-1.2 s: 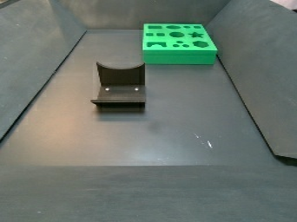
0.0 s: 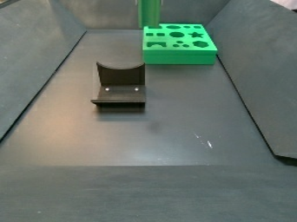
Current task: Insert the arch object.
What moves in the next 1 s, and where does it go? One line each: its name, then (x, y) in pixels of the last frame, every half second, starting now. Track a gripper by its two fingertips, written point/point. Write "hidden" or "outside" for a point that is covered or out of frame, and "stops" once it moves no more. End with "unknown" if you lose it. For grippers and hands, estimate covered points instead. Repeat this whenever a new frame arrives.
green arch peg: (149, 7) (153, 22) (157, 28)
robot gripper: (137, 5)/(161, 5) (141, 20)/(165, 20) (145, 27)/(168, 26)

